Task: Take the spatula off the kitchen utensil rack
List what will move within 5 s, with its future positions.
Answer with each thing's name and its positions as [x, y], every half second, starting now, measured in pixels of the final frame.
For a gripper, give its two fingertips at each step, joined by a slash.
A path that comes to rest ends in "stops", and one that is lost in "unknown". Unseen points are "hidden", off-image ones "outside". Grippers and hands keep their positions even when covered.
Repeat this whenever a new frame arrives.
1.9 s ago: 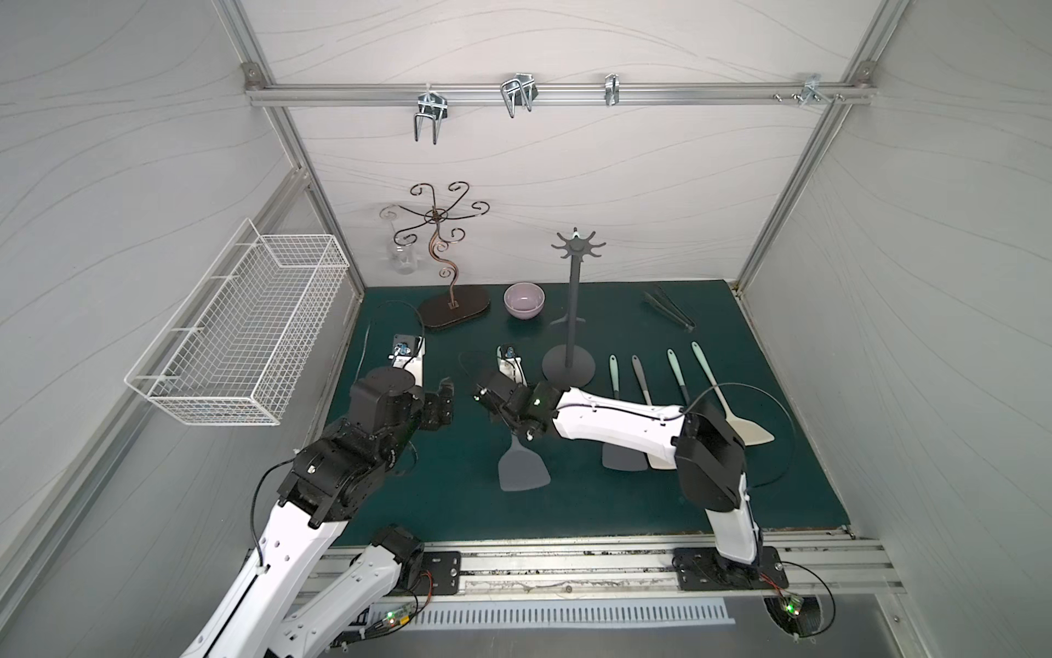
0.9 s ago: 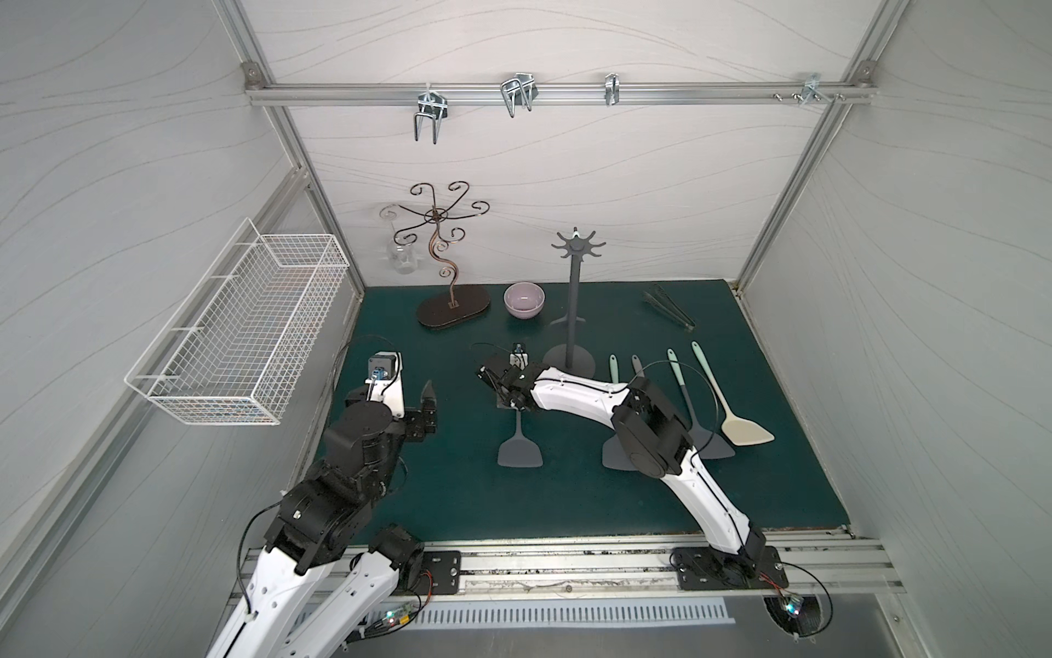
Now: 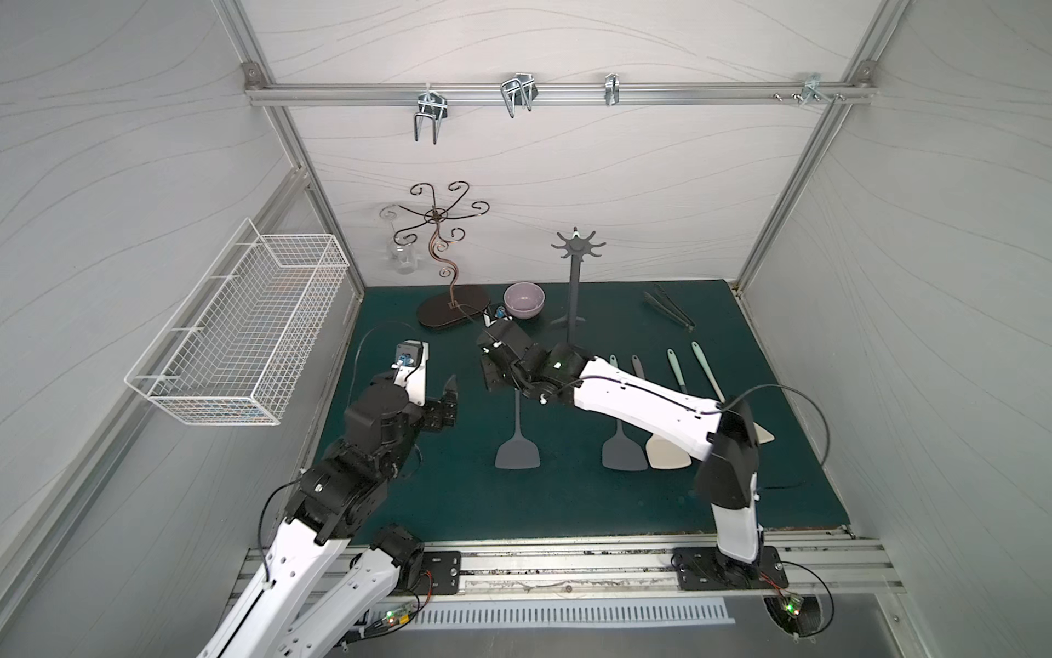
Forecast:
grey spatula with mint handle: [572, 290] [572, 290] [572, 290] [573, 287] [574, 286] [573, 288] [564, 290] [549, 290] [540, 289] [533, 281] [514, 275]
left gripper: [449, 378]/[455, 377] [517, 325]/[526, 329] [534, 274]/[546, 283] [543, 250]/[554, 262] [570, 252]/[575, 267] [567, 257]/[572, 268] [561, 259]/[567, 266] [551, 259]/[558, 263] [546, 261]/[552, 264] [537, 253]/[544, 256] [513, 242]/[520, 246]
right gripper: [488, 388]/[513, 390] [570, 293]/[582, 308] [584, 254]/[592, 271] [574, 250]/[581, 264] [574, 252]/[581, 263] [580, 256]/[585, 265] [587, 237]/[591, 245] [576, 221]/[580, 230] [563, 231]/[568, 241] stops

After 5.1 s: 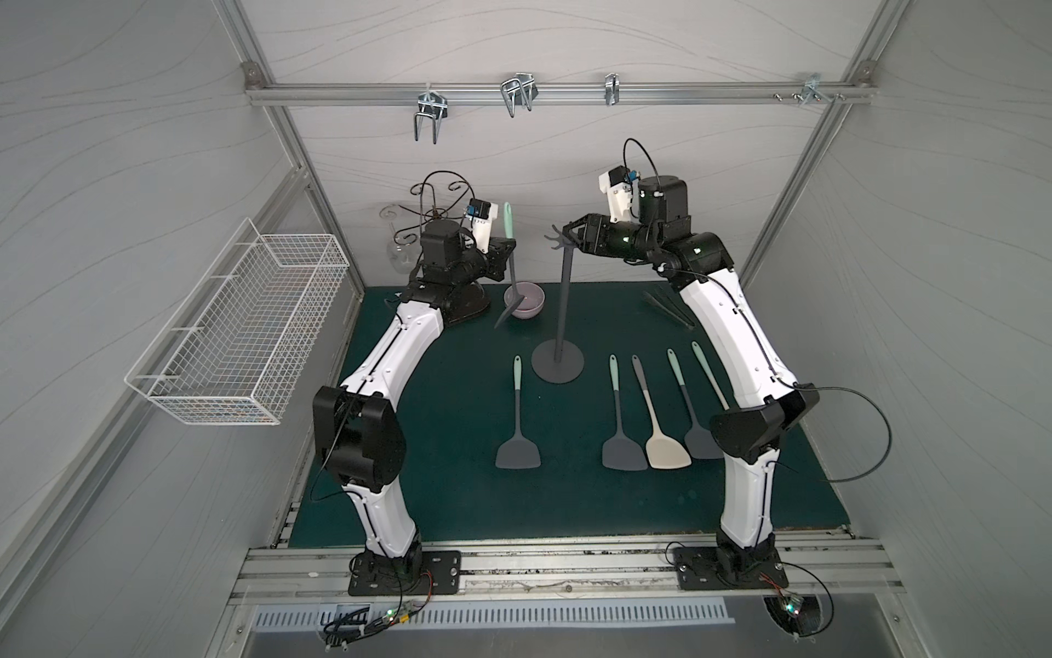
grey spatula with mint handle: [511, 275] [485, 283] [486, 332] [486, 382] [491, 413] [508, 410] [523, 408] [524, 406] [511, 402] [490, 415] [478, 424]
left gripper: [510, 240]/[516, 245] [477, 244]/[485, 248] [473, 289]/[479, 295] [469, 334]/[474, 342] [471, 364]/[474, 373] [494, 364]/[495, 372] [514, 362]/[514, 369] [519, 359]/[519, 365] [503, 354]/[504, 361] [487, 371]/[491, 374] [478, 385]/[484, 385]
right gripper: [562, 227]/[565, 237] [553, 246]/[557, 257] [530, 314]/[537, 326] [507, 381]/[516, 395] [491, 424]/[502, 440] [504, 407]/[504, 423] [515, 393]/[506, 408] [515, 392]/[506, 406] [534, 382]/[529, 394] [596, 384]/[598, 404] [640, 384]/[647, 411]

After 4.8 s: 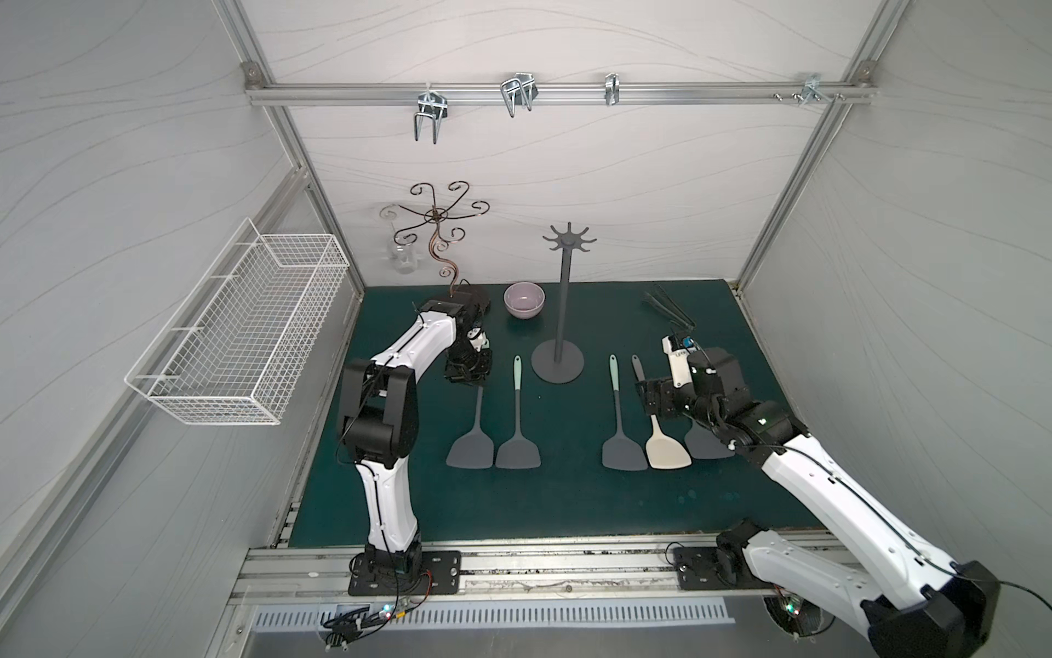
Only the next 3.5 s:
left gripper: [477, 383]/[483, 383] [480, 388]/[487, 388] [470, 385]/[491, 383] [473, 331]/[472, 362] [470, 368]/[468, 395] [455, 387]/[459, 408] [444, 377]/[449, 396] [445, 377]/[450, 396]
right gripper: [639, 385]/[646, 411] [643, 382]/[649, 410] [659, 368]/[662, 396] [677, 357]/[681, 382] [682, 385]/[685, 406] [674, 387]/[676, 403] [666, 377]/[664, 392] [667, 377]/[666, 392]

